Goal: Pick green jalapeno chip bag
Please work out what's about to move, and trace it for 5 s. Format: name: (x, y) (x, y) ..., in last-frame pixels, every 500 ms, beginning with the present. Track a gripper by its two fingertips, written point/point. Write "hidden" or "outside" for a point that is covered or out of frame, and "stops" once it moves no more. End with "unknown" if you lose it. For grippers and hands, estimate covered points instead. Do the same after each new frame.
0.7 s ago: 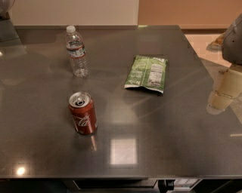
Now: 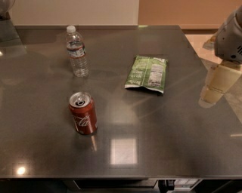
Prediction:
robot gripper with tan fingers: (205, 105)/(204, 46) (194, 95)/(198, 45) (183, 85)/(192, 43) (173, 85)/(182, 49) (166, 87)/(175, 54) (157, 88)/(167, 57) (149, 92)/(160, 60) (149, 88)/(158, 63) (151, 80)/(155, 68) (152, 76)/(155, 71) (154, 76)/(156, 71)

